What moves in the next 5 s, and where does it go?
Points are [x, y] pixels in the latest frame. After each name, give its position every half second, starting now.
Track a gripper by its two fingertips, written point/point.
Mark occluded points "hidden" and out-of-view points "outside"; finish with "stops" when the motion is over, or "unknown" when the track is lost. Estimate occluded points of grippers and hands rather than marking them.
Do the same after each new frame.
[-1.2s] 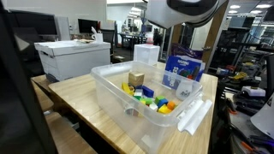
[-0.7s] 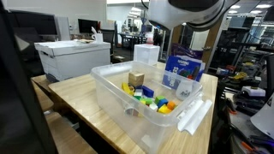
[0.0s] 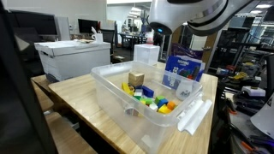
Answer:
brown cardboard box: hidden hidden hidden hidden hidden [152, 3] [150, 11] [145, 23] [144, 26] [149, 23] [151, 22]
gripper: outside outside outside outside outside outside outside [159, 11]/[158, 11] [155, 16]/[153, 16] [159, 12]/[158, 12] [160, 10]/[158, 10]

